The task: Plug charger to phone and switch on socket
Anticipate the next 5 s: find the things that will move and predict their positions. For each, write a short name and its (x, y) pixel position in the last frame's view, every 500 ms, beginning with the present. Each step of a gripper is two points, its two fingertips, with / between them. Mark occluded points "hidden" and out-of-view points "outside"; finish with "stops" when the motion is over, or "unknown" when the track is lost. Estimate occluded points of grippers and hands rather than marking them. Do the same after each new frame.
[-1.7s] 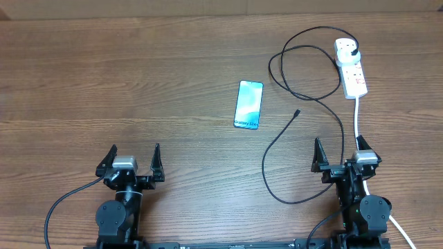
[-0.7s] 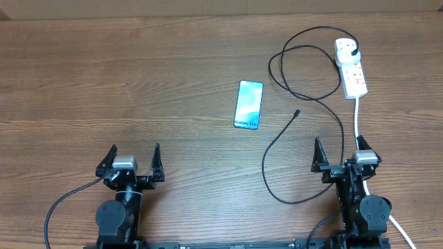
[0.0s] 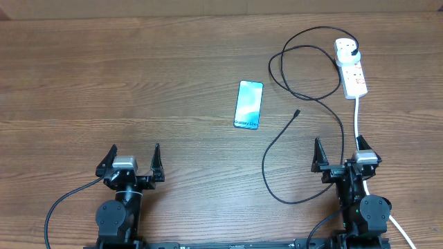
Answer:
robot's left gripper: (117, 147)/(154, 146) (117, 147)/(154, 146) (117, 147)/(154, 146) (117, 147)/(154, 146) (117, 147)/(154, 146) (117, 147)/(154, 146) (117, 147)/(154, 146) (117, 147)/(154, 146) (117, 147)/(154, 146) (117, 147)/(155, 146) (132, 134)/(167, 148)

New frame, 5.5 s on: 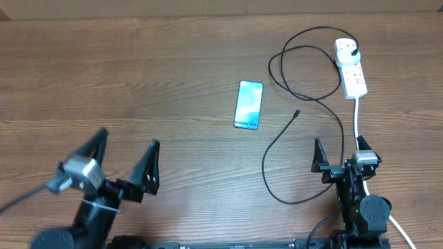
robot's left gripper: (108, 129)/(153, 139) (115, 128)/(157, 124) (123, 141)/(162, 132) (129, 141)/(166, 130) (130, 140)/(166, 128) (130, 136)/(167, 125) (135, 134)/(171, 122) (195, 104)/(227, 101) (222, 97)/(256, 101) (229, 102)/(260, 100) (239, 99)/(270, 96)
robot's right gripper: (318, 140)/(357, 137) (318, 140)/(357, 137) (280, 178)/(299, 148) (332, 186)/(370, 140) (314, 107)/(353, 81) (279, 88)/(295, 91) (267, 75)/(289, 81) (346, 65)/(378, 85) (374, 68)/(405, 92) stops

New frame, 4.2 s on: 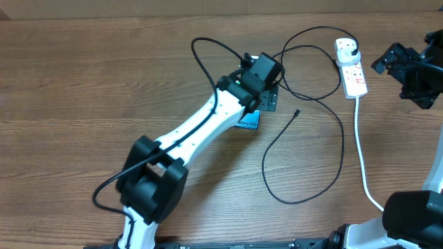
blue-screen smartphone: (248, 104) (248, 104) (248, 104) (248, 105) (246, 107) (241, 112) (240, 113) (241, 114) (241, 115) stops
robot's left gripper: (233, 92)/(266, 95) (233, 105)/(264, 102) (237, 103)/(267, 102) (235, 104)/(261, 105) (235, 106)/(258, 107) (225, 117)/(249, 118) (225, 104)/(254, 109) (231, 107)/(257, 113) (228, 115)/(250, 121) (221, 126)/(244, 133) (220, 123)/(247, 134)

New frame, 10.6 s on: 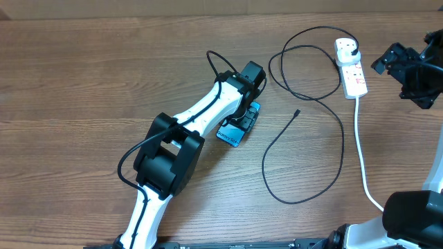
blue-screen smartphone: (238, 122) (237, 125) (231, 135) (232, 133) (233, 131) (233, 129) (233, 129) (233, 129) (234, 129) (235, 129) (233, 133)
robot's left gripper: (227, 119)/(246, 128) (226, 123)/(244, 131) (221, 133)/(240, 138) (221, 133)/(240, 137) (223, 128)/(243, 132) (222, 127)/(245, 131) (223, 127)/(243, 131) (218, 127)/(247, 133) (223, 129)/(246, 133) (223, 129)/(246, 133) (222, 133)/(243, 137)

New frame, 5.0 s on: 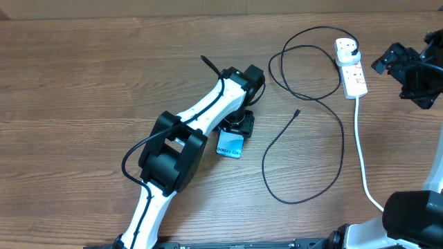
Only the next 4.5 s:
blue-screen smartphone: (233, 133) (243, 120) (235, 99) (227, 79) (222, 67) stops
robot's left gripper: (222, 133)/(243, 137) (233, 123)/(254, 120) (242, 96)/(251, 77) (224, 80)/(225, 56) (221, 79)/(222, 55) (221, 79)/(222, 55) (221, 79)/(222, 55) (221, 78)/(222, 55) stops

